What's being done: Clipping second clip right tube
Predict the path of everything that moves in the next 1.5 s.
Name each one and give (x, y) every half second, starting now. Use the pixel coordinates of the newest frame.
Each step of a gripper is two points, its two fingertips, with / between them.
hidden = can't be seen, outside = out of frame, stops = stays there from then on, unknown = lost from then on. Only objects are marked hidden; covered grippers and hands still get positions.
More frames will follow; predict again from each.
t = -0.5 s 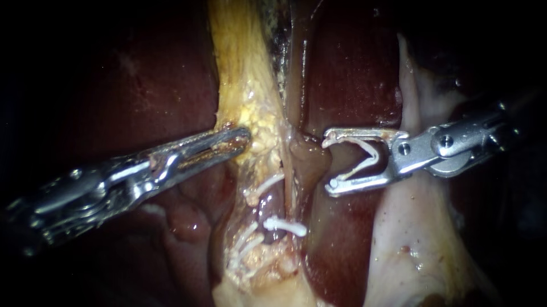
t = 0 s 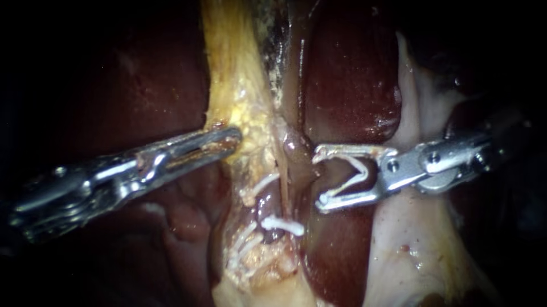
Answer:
white surgical clip: (342, 177) (299, 203) (272, 211) (264, 214)
yellowish gallbladder tissue: (241, 87) (217, 84) stops
left gripper: (239, 132)/(238, 145) (200, 133)/(197, 148) (204, 137)/(201, 151) (205, 139)/(203, 153)
right gripper: (315, 152)/(318, 206) (276, 184)/(277, 229) (252, 194)/(251, 233) (246, 203)/(243, 232)

